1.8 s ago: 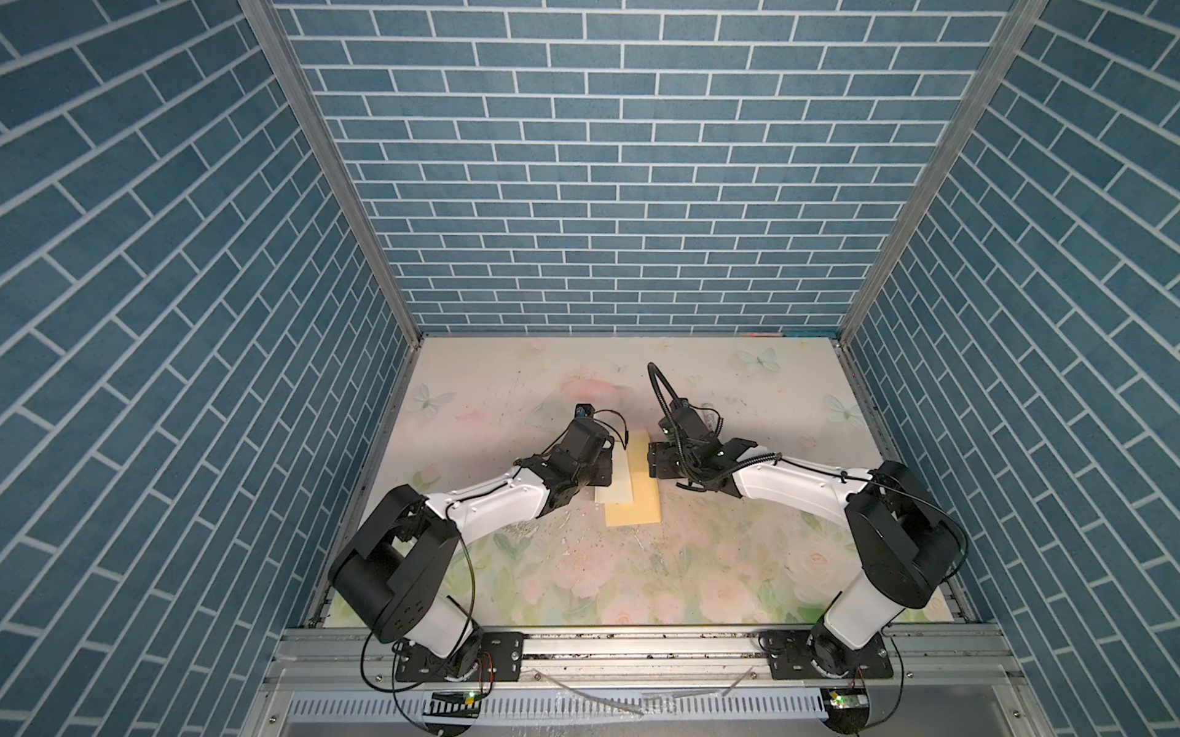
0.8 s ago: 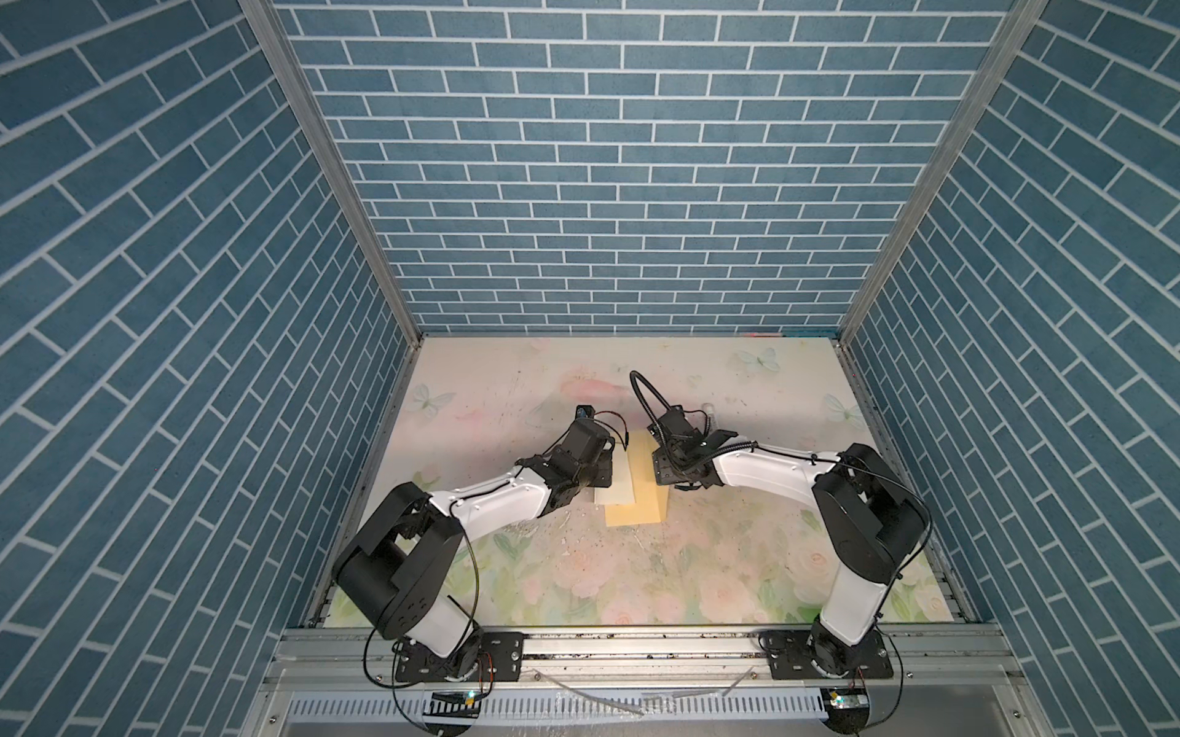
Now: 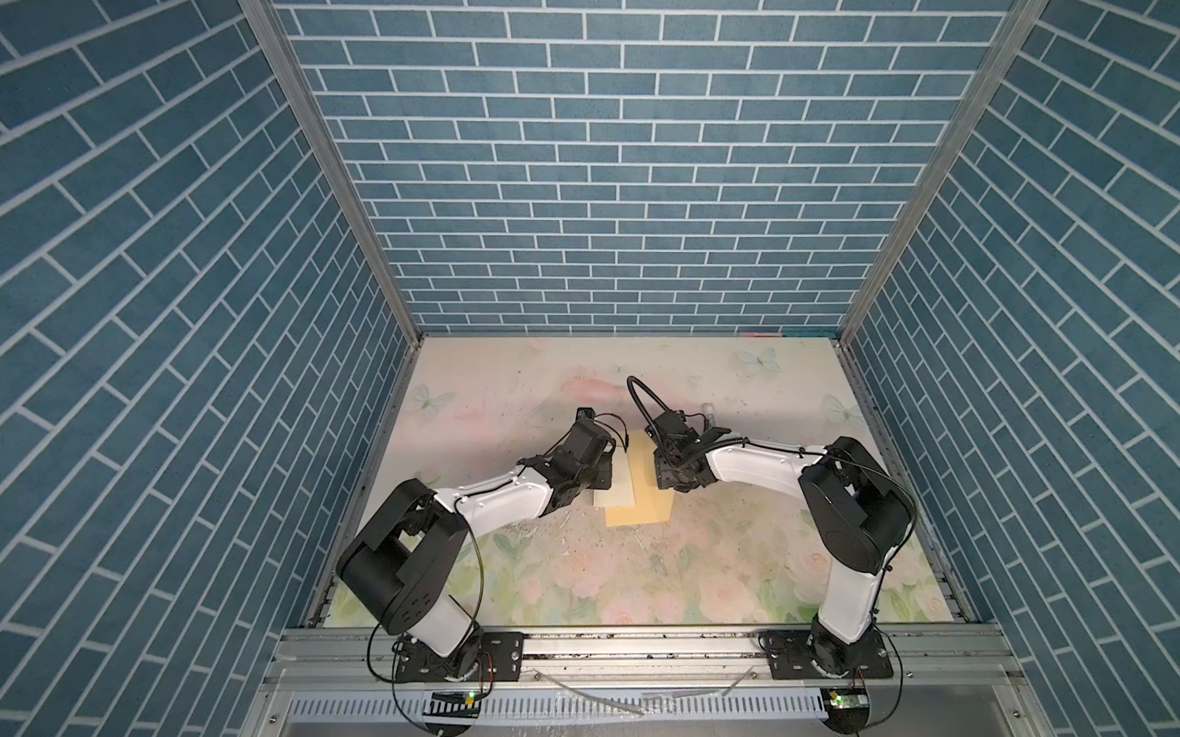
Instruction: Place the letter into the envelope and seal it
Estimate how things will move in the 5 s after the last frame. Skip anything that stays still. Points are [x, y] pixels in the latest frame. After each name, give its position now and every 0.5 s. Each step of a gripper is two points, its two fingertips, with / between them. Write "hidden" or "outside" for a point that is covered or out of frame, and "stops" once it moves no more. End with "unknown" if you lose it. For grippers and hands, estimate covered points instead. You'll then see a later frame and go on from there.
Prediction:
white paper letter: [614, 475] [618, 439] [622, 403] [634, 381] [634, 381] [631, 390] [629, 400] [629, 401] [636, 410] [653, 431] [667, 448]
robot's left gripper: [598, 463]/[599, 463] [607, 429]/[609, 429] [603, 386]/[604, 386] [615, 367]/[616, 367] [615, 366]/[616, 366] [609, 380]/[610, 380] [608, 387]/[609, 386] [609, 386]/[610, 386] [601, 393]/[616, 391] [592, 430]/[622, 427] [593, 456]/[623, 452]
robot's right gripper: [665, 474]/[696, 470] [654, 440]/[697, 439] [662, 399]/[690, 402] [640, 395]/[650, 399] [644, 390]/[644, 392] [647, 399]/[647, 399] [646, 406]/[648, 407] [645, 407]/[645, 408] [652, 419]/[652, 419] [671, 439]/[671, 439] [679, 449]/[680, 450]

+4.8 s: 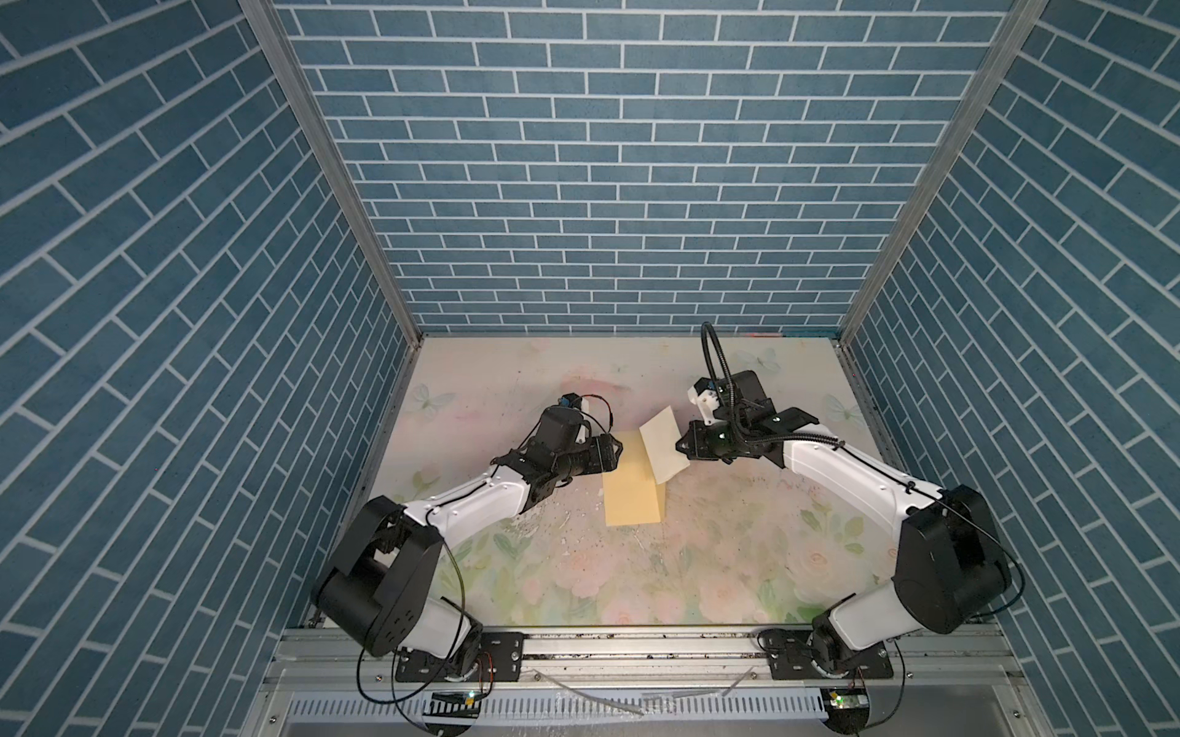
robot's right gripper: [677, 447]/[678, 447] [682, 452]/[683, 452] [684, 453]/[685, 453] [685, 456]/[686, 457] [681, 457]/[682, 457] [676, 457]/[677, 457] [674, 461]/[675, 461] [670, 466]/[670, 466] [665, 466]/[666, 466] [663, 468]/[663, 468] [663, 471]/[672, 473]

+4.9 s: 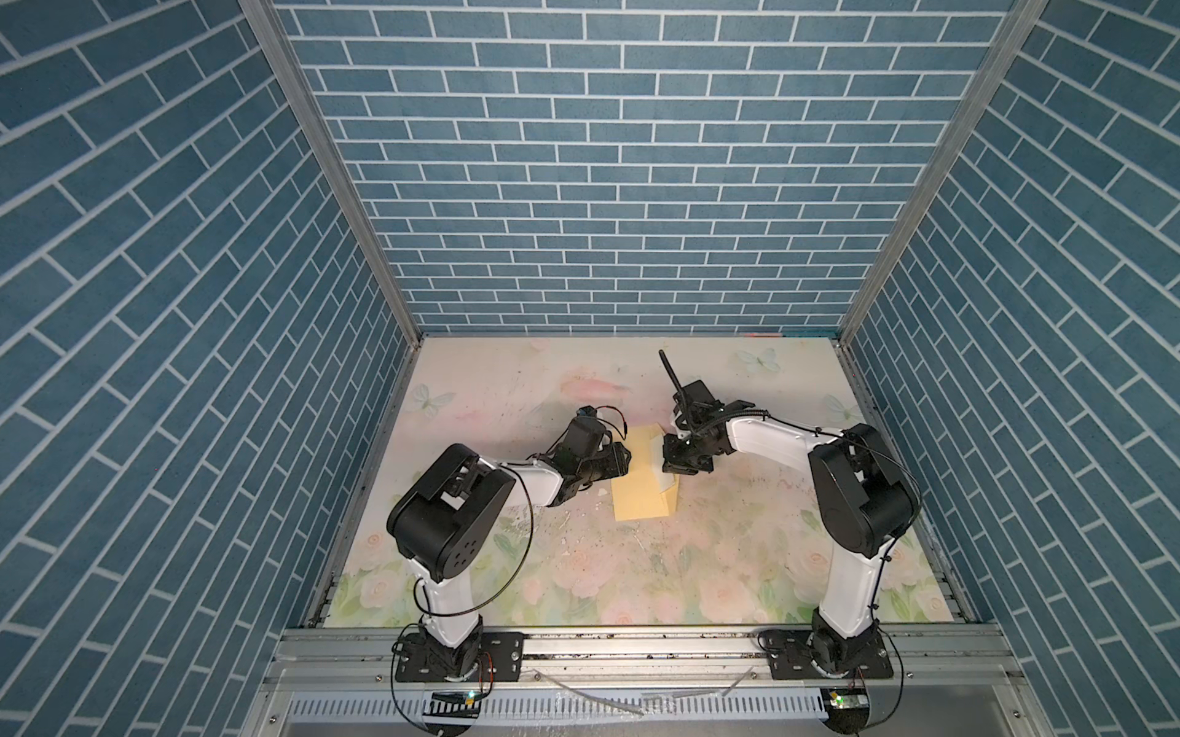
robot's right gripper: [663, 470]/[667, 471] [667, 463]/[680, 465] [668, 469]/[678, 470] [662, 468]/[672, 470] [654, 468]/[664, 470] [664, 450]/[682, 453] [661, 458]/[680, 461] [656, 460]/[672, 463] [651, 460]/[665, 463] [645, 460]/[658, 463] [642, 458]/[655, 461]

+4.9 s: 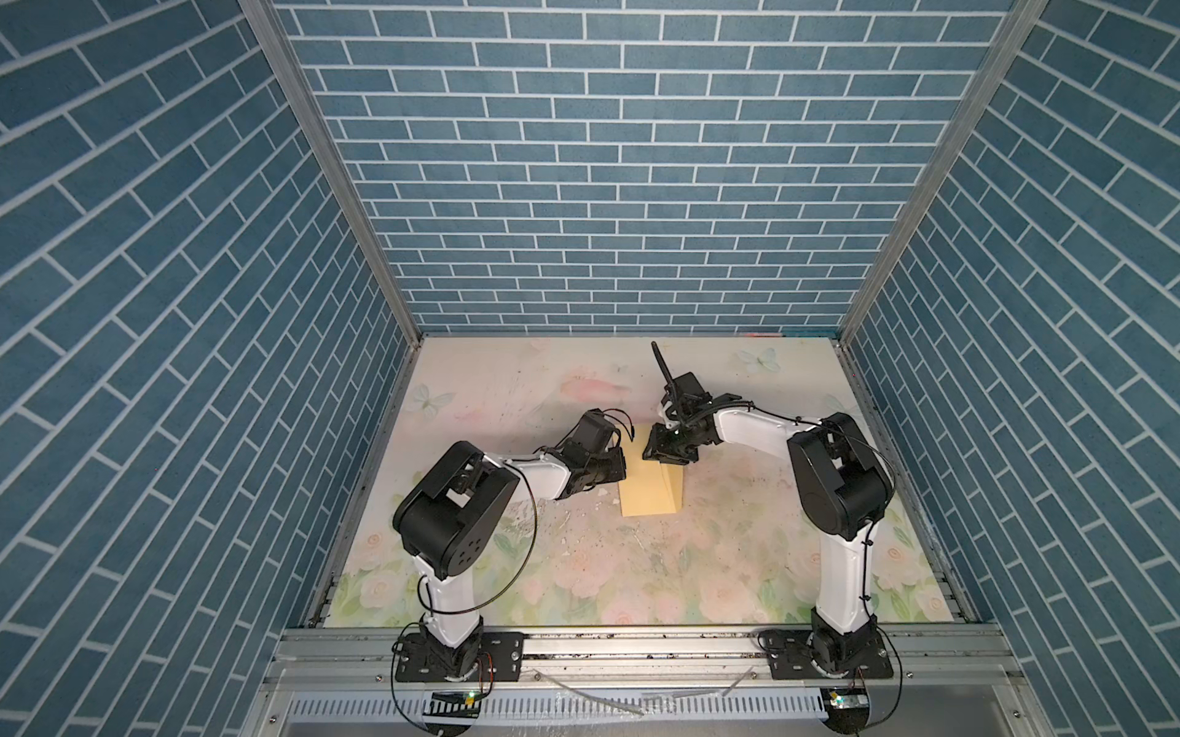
yellow envelope: [649, 470] [647, 470] [647, 470] [646, 469] [639, 465] [636, 438] [634, 439] [642, 471] stops
robot's left gripper: [618, 466]/[625, 465] [603, 463]/[627, 462] [633, 418]/[673, 425] [662, 441]/[695, 450] [668, 454]/[673, 456] [655, 428]/[656, 429] [650, 467]/[650, 468] [652, 493]/[652, 494] [648, 478]/[650, 509] [620, 426]/[658, 465] [580, 427]/[626, 438]
robot's right gripper: [642, 458]/[656, 461] [648, 441]/[667, 444] [710, 406]/[754, 407] [748, 429]/[794, 436] [741, 430]/[785, 437] [742, 429]/[785, 437] [745, 430]/[788, 437] [741, 435]/[784, 442] [734, 431]/[776, 438] [721, 396]/[759, 401] [700, 409]/[729, 408]

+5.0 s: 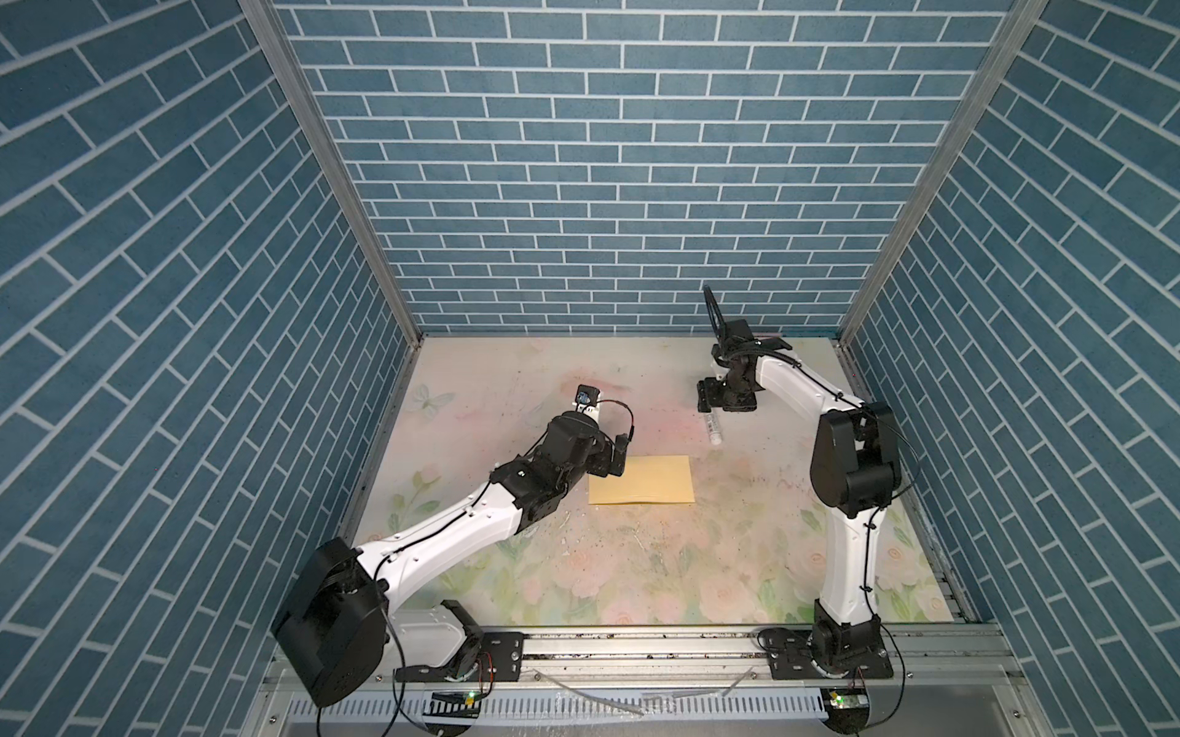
white glue stick: [712, 424] [712, 424] [712, 422] [710, 390] [685, 383] [664, 385] [650, 389] [635, 404] [630, 420] stops
small translucent glue cap: hidden hidden hidden [710, 363] [686, 364] [667, 366] [655, 370] [643, 385] [641, 404] [645, 412] [647, 414]
robot's left gripper: [580, 427]/[626, 438] [580, 445]/[625, 452] [583, 446]/[628, 453] [607, 434]/[647, 441] [636, 405]/[671, 410] [640, 406]/[670, 410] [644, 406]/[659, 409] [637, 416]/[648, 421] [621, 430]/[631, 439] stops
robot's right gripper: [700, 409]/[729, 408] [702, 424]/[719, 422] [705, 421]/[715, 421] [704, 382]/[713, 383] [677, 379]/[685, 379] [656, 378]/[663, 379] [643, 385]/[650, 385] [639, 396]/[649, 396] [649, 385]/[673, 382] [644, 406]/[659, 404] [641, 411]/[648, 410]

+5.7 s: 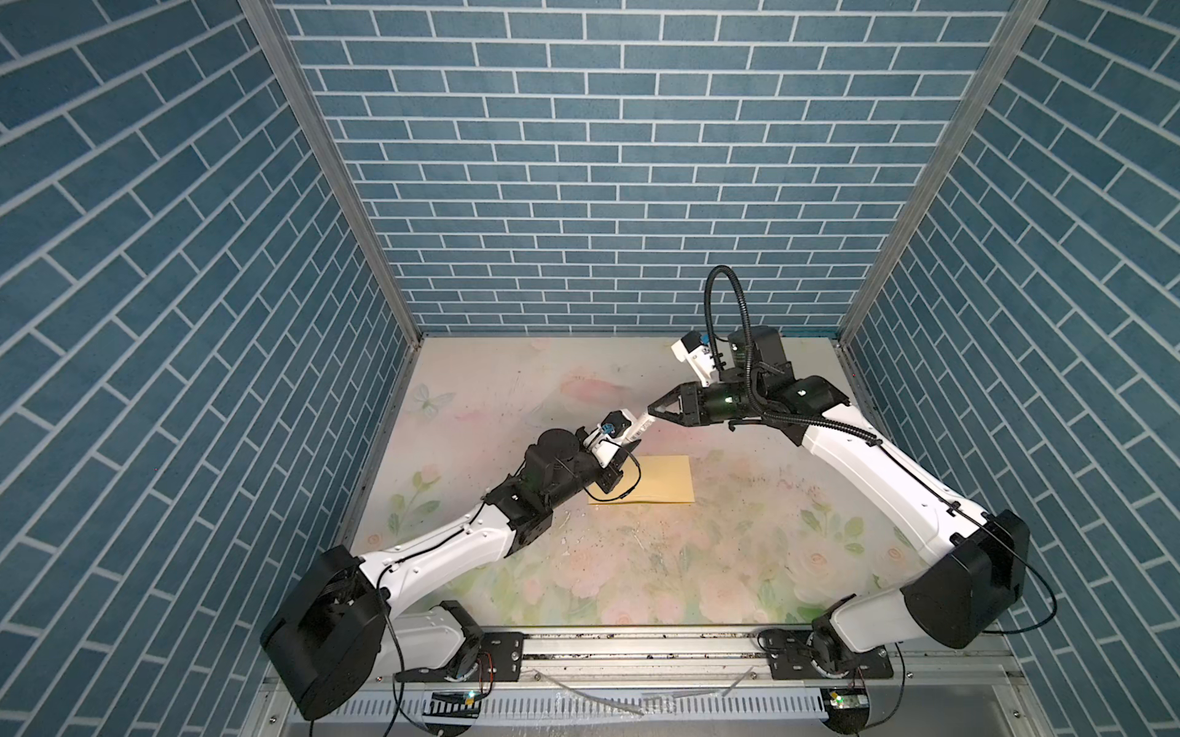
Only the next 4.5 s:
white glue stick: [636, 429] [640, 429] [641, 433] [639, 435] [638, 435] [638, 435] [635, 428] [628, 412] stops
small translucent glue cap: [651, 416] [660, 400] hidden hidden hidden hidden [710, 437] stops
robot's right gripper: [651, 409]/[657, 409] [659, 402]/[665, 402] [688, 386]/[697, 387] [708, 415]/[717, 415] [709, 426]/[718, 425] [707, 434]/[721, 433] [708, 411]/[737, 411] [674, 378]/[695, 376] [632, 393]/[650, 386] [620, 383]/[629, 380]

